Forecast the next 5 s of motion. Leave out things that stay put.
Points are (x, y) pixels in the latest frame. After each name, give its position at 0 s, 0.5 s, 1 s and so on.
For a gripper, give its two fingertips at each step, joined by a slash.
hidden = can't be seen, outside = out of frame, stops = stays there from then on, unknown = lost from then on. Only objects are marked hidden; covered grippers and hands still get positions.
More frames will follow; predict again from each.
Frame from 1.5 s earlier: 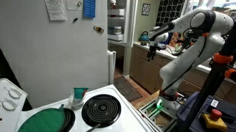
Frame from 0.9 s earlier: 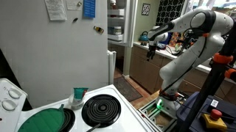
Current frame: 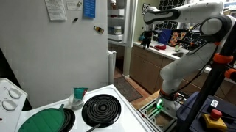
gripper: (148, 48)/(144, 50) (146, 44)/(142, 46) (145, 32)/(140, 35) (144, 30)/(138, 32) (137, 18)/(130, 21) (130, 7)/(122, 8) (127, 4)/(120, 5) (126, 3)/(118, 4) (124, 4)/(116, 4) stops

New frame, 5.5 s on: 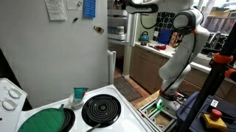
red sauce bottle with white cap: (116, 7) (116, 7) (116, 7) (116, 7) (117, 6) (116, 4) (116, 2) (115, 1) (113, 7) (112, 13) (113, 22)
gripper: (124, 5)/(116, 6) (123, 7)/(115, 6) (119, 8)/(114, 8) (118, 8)/(114, 8) (118, 6)/(114, 7) (115, 0)/(112, 2) outside outside (112, 1)/(109, 0) (113, 12)/(110, 11) (115, 23)/(113, 23)

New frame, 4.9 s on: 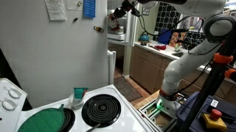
red sauce bottle with white cap: (113, 21) (114, 25) (112, 28) (108, 34) (102, 46) (99, 58) (97, 64) (94, 65) (92, 71) (95, 79) (97, 82)
gripper: (115, 20)/(112, 20) (115, 25)/(113, 25) (114, 25)/(112, 25) (108, 32)/(107, 33) (101, 45)/(101, 47) (96, 56)/(99, 59) (95, 62)/(99, 64) (93, 62)/(98, 65) (90, 69)/(96, 72) (93, 77)/(99, 80) (95, 79)/(101, 81)

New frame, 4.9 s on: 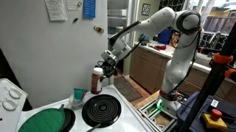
red sauce bottle with white cap: (97, 81) (99, 85) (101, 89) (99, 91) (98, 93) (97, 94) stops
gripper: (94, 79)/(101, 81) (96, 83)/(103, 84) (98, 88)/(104, 89) (94, 86)/(100, 89) (95, 90)/(100, 92) (95, 92)/(101, 94) (95, 92)/(101, 94) (92, 90)/(104, 93) (93, 86)/(105, 89) (94, 85)/(105, 89) (93, 80)/(103, 82)

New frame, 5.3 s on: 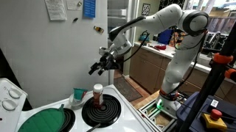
gripper: (90, 75)/(99, 75) (86, 72)/(90, 70) (90, 76)/(92, 76) (90, 76)/(92, 77) (84, 77)/(88, 79) (82, 86)/(86, 88) (82, 89)/(87, 91) (82, 89)/(85, 92) (81, 89)/(84, 91) (81, 90)/(82, 91) (81, 89)/(81, 90)

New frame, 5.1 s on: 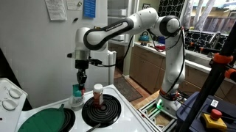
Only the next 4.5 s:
teal and white snack packet: (78, 95) (77, 87) (76, 80) (76, 78) (80, 78) (93, 70) (101, 66) (107, 65) (114, 57) (122, 46)
gripper: (81, 89)/(81, 89) (81, 81)/(81, 81) (81, 71)/(81, 71) (81, 70)/(82, 70) (83, 70)/(83, 70) (97, 64)/(97, 64) (109, 56)/(109, 56) (108, 58)/(108, 58) (115, 51)/(115, 51) (125, 39)/(124, 39)

